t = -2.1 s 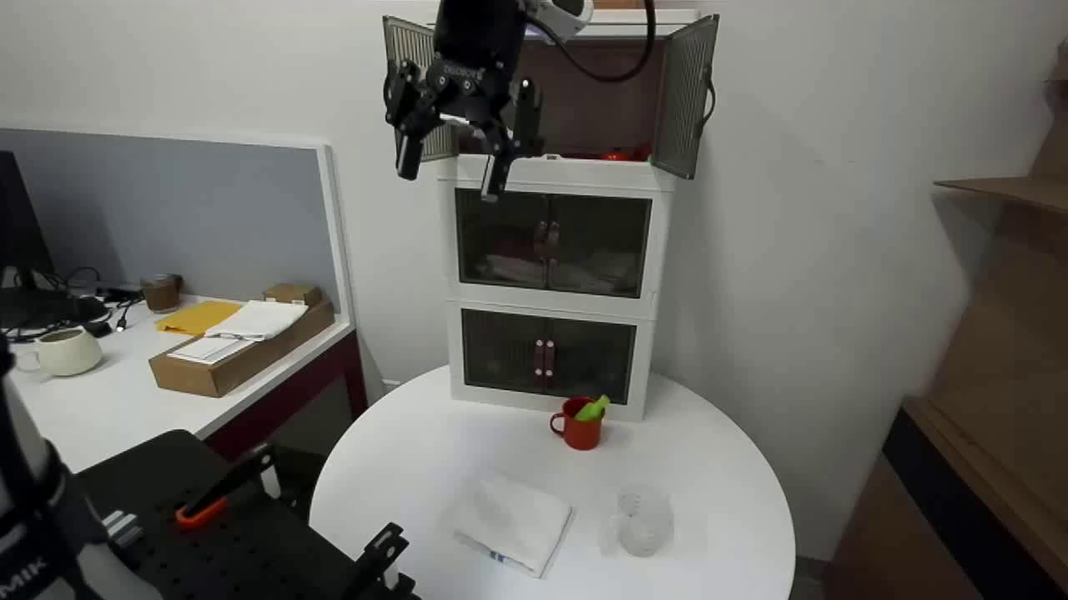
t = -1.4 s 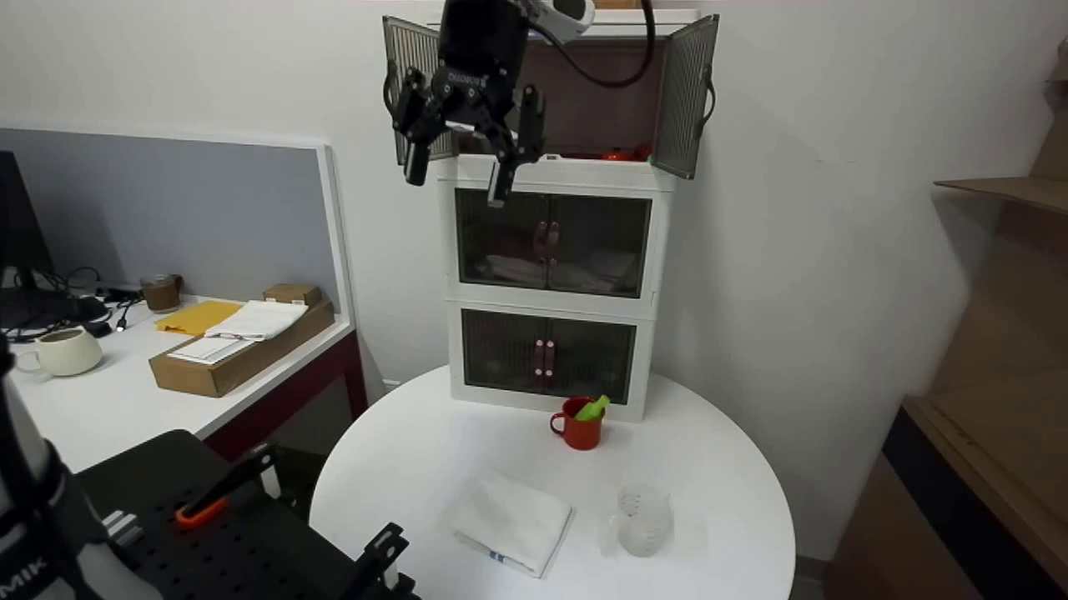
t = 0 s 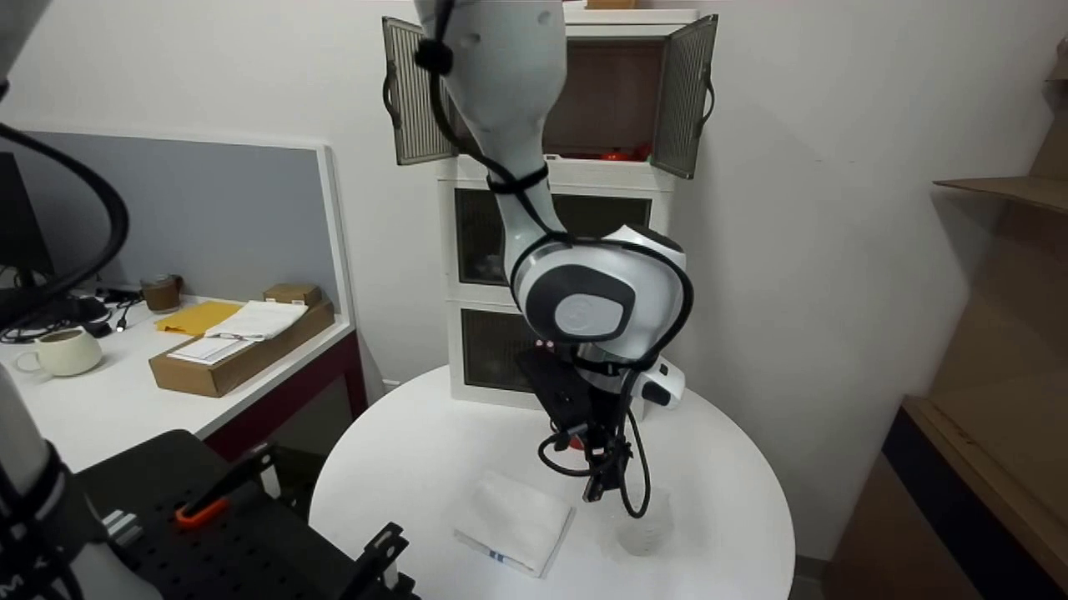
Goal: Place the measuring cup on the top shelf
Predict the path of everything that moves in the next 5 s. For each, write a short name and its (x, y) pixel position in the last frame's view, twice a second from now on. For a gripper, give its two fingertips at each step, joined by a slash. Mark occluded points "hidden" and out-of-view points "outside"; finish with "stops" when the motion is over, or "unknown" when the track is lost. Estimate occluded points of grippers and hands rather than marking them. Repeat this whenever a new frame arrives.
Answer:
clear plastic measuring cup: (643, 520) (643, 520) (643, 520) (643, 520) (642, 520) (637, 519) (629, 511) (620, 503) (596, 484) (559, 454) (520, 416)
gripper: (589, 496)/(560, 450) (614, 531)/(588, 487) (625, 537)/(599, 494) (620, 535)/(606, 512) (619, 536)/(606, 515) (620, 541)/(595, 501) (606, 531)/(592, 509) (600, 529)/(593, 517) (575, 511)/(566, 499) (542, 477)/(530, 465) (501, 433)/(487, 423)

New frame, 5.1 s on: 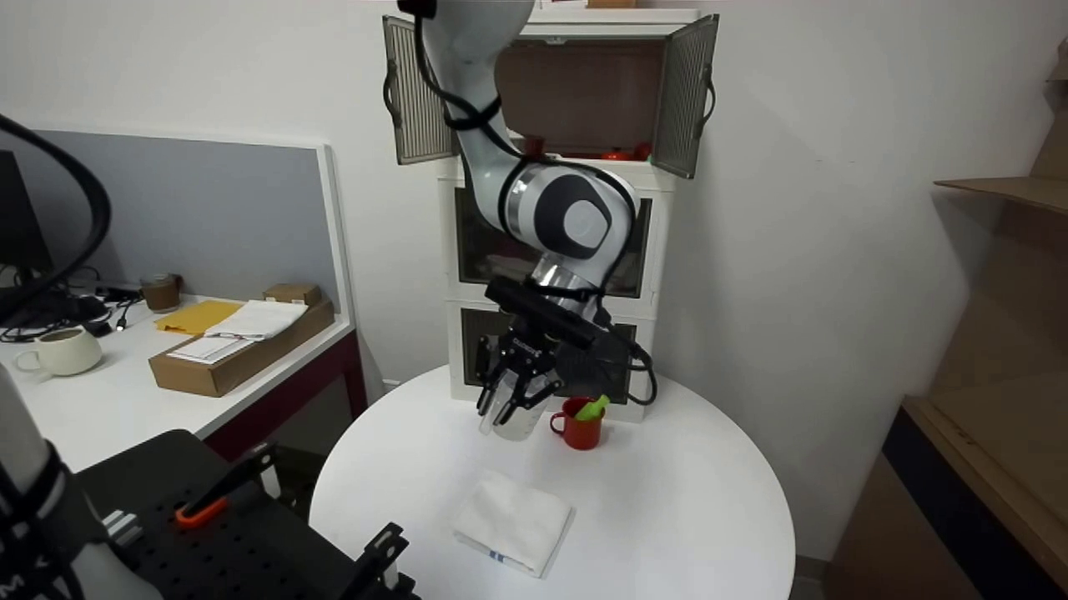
clear plastic measuring cup: (514, 410) (519, 329) (524, 247) (526, 217) (526, 215) (528, 205) (543, 161) (560, 121) (564, 104) (572, 108) (574, 120)
gripper: (498, 426)/(484, 417) (511, 357)/(496, 350) (501, 266)/(488, 257) (506, 238)/(494, 229) (507, 241)/(495, 231) (507, 225)/(495, 216) (528, 176)/(516, 167) (542, 138)/(530, 129) (544, 117)/(534, 106) (550, 123)/(542, 112) (552, 138)/(545, 128)

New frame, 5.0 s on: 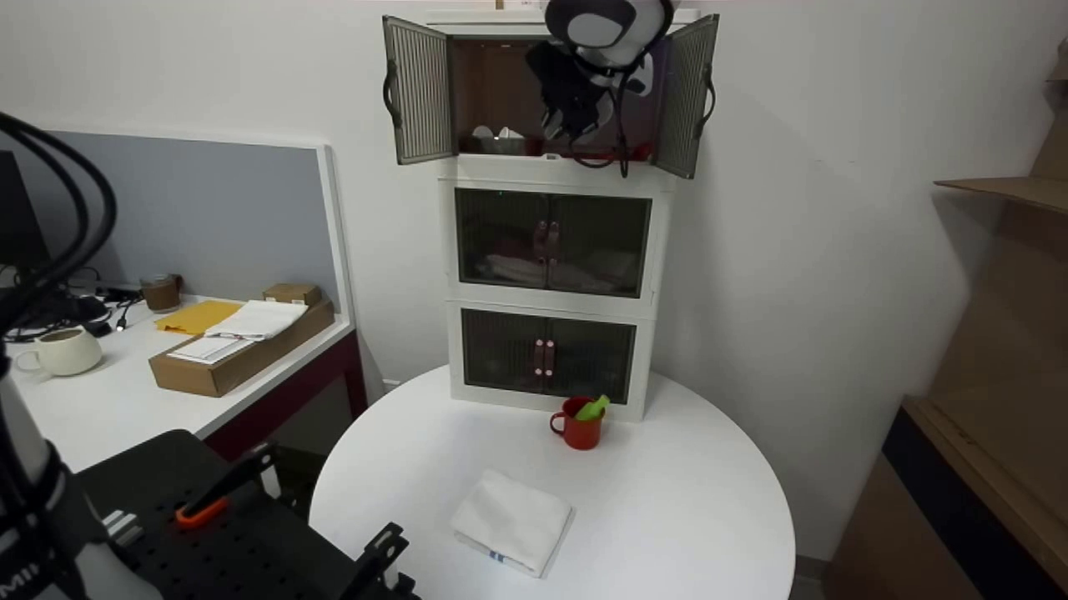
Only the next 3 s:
gripper: (552, 138)/(545, 128) (548, 152)/(541, 143) (549, 154)/(538, 144) (554, 152)/(525, 126) (560, 160)/(526, 133) (559, 178)/(518, 157) (553, 199)/(503, 180)

